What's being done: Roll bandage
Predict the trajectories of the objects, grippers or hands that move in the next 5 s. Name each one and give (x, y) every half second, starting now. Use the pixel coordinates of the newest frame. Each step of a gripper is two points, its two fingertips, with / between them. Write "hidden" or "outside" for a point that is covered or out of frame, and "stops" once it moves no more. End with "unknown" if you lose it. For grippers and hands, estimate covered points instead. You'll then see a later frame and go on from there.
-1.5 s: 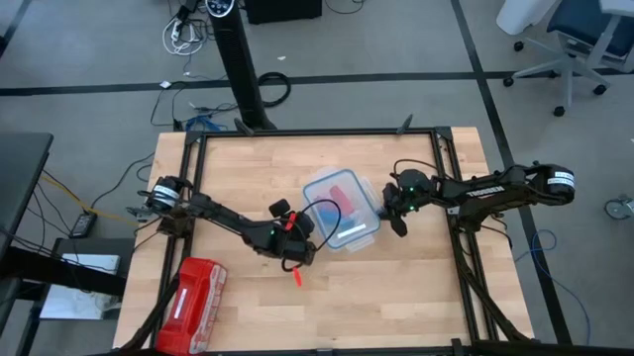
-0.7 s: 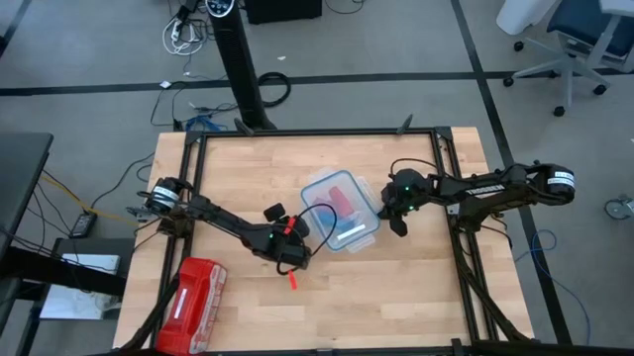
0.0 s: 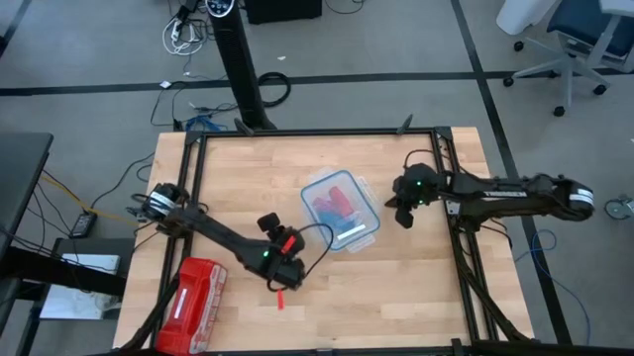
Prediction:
robot's left gripper: (291, 226)/(295, 233) (306, 220)/(311, 228) (324, 211)/(328, 219) (324, 210)/(328, 218) (321, 216)/(324, 224) (318, 220)/(322, 228) (319, 221)/(323, 229) (342, 223)/(344, 232) (376, 234)/(376, 245) (355, 225)/(355, 234) (322, 211)/(325, 218)
robot's right gripper: (386, 206)/(386, 206) (379, 183)/(380, 183) (367, 201)/(367, 200) (360, 203)/(360, 203) (357, 210)/(357, 210) (359, 217)/(359, 217) stops

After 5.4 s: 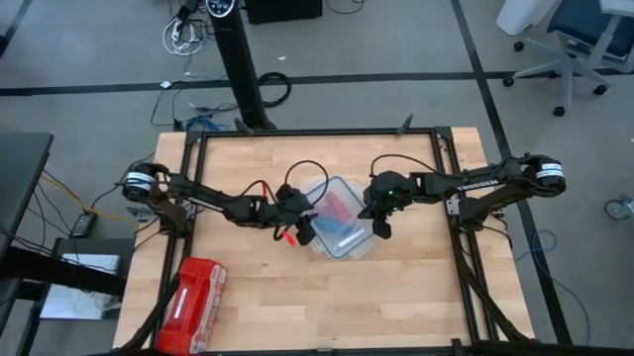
robot's left gripper: (312, 208)/(316, 215) (310, 210)/(314, 218) (310, 209)/(312, 217) (306, 204)/(308, 212) (304, 189)/(306, 197) (301, 184)/(303, 192) (304, 186)/(306, 194) (307, 194)/(308, 202) (306, 185)/(308, 194) (305, 197)/(306, 206) (306, 207)/(307, 216)
robot's right gripper: (360, 217)/(360, 217) (359, 222)/(359, 222) (358, 221)/(358, 221) (368, 230)/(368, 230) (354, 215)/(354, 215) (353, 224)/(353, 224) (358, 230)/(358, 230) (360, 232)/(360, 232) (357, 227)/(357, 227) (348, 210)/(349, 210) (344, 219)/(344, 218)

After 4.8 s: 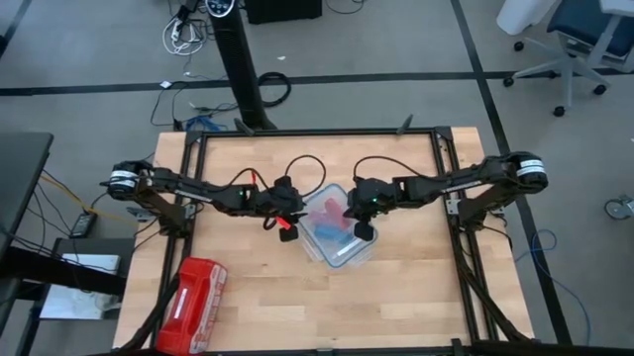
clear plastic container with lid: (334, 225) (334, 226) (333, 226) (333, 226) (335, 226) (345, 222) (351, 221) stops
robot's left gripper: (306, 206)/(307, 214) (307, 207)/(308, 215) (310, 208)/(311, 217) (298, 236)/(298, 246) (306, 232)/(307, 240) (318, 227)/(320, 236) (319, 231)/(320, 240) (323, 226)/(323, 235) (326, 222)/(324, 230) stops

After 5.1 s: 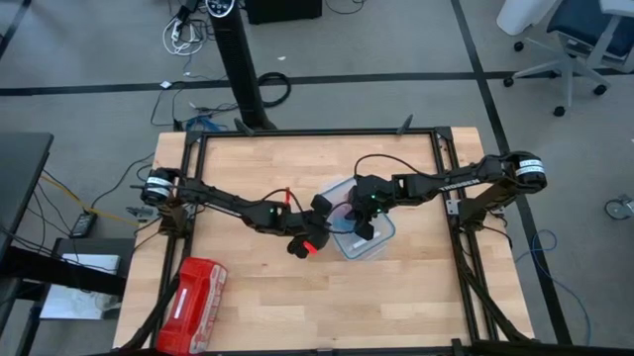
clear plastic container with lid: (355, 219) (354, 221) (355, 221) (356, 221) (361, 213) (359, 202) (356, 198) (358, 199) (364, 193) stops
robot's left gripper: (329, 224)/(326, 230) (326, 221)/(320, 231) (327, 220)/(319, 229) (330, 219)/(323, 228) (334, 219)/(331, 224) (335, 216)/(332, 221) (335, 213)/(332, 218) (332, 209)/(330, 214) (344, 196)/(342, 201) (332, 206)/(330, 212) (325, 204)/(324, 209)
robot's right gripper: (347, 220)/(347, 220) (347, 221)/(347, 221) (346, 221)/(346, 221) (346, 222)/(346, 222) (346, 223)/(346, 223) (349, 208)/(349, 208) (354, 195)/(354, 195) (359, 182)/(359, 182) (367, 179)/(367, 179) (396, 163)/(396, 163) (396, 176)/(396, 176)

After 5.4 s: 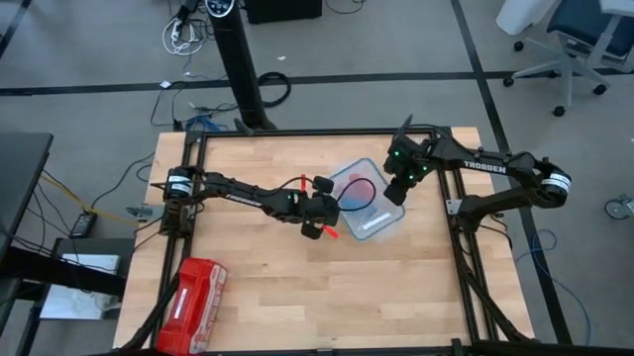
clear plastic container with lid: (364, 200) (368, 201) (366, 200) (364, 199) (365, 200) (367, 201) (369, 202) (371, 202) (371, 202) (373, 201) (382, 200)
robot's right gripper: (390, 192)/(390, 192) (408, 187)/(408, 187) (408, 199)/(408, 199) (398, 210)/(398, 210) (405, 215)/(405, 215) (410, 207)/(410, 207) (391, 227)/(391, 227) (384, 245)/(384, 243) (380, 249)/(379, 240) (378, 237)/(378, 236) (387, 229)/(387, 229)

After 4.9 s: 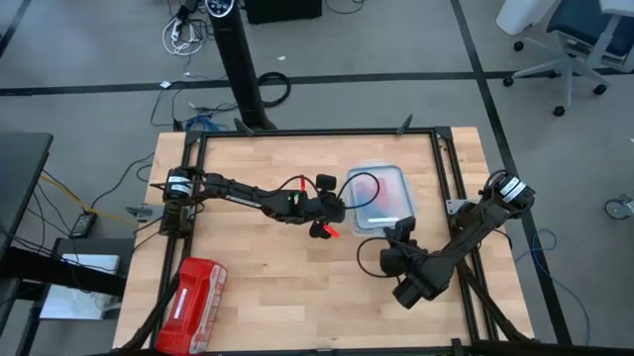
clear plastic container with lid: (380, 200) (387, 202) (387, 205) (387, 205) (387, 205) (387, 205) (384, 208) (375, 216) (368, 223) stops
robot's left gripper: (340, 199)/(339, 204) (340, 199)/(339, 205) (340, 199)/(339, 205) (340, 199)/(339, 205) (340, 201)/(340, 207) (343, 200)/(343, 206) (346, 202)/(345, 208) (346, 202)/(345, 208) (343, 203)/(342, 208) (348, 218)/(347, 224) (346, 223)/(344, 229)
robot's right gripper: (385, 230)/(385, 229) (390, 234)/(390, 233) (386, 247)/(386, 239) (395, 251)/(396, 241) (414, 235)/(419, 228) (423, 217)/(428, 212) (394, 219)/(398, 214) (380, 232)/(382, 228) (371, 243)/(373, 239) (372, 232)/(374, 228) (383, 242)/(384, 239)

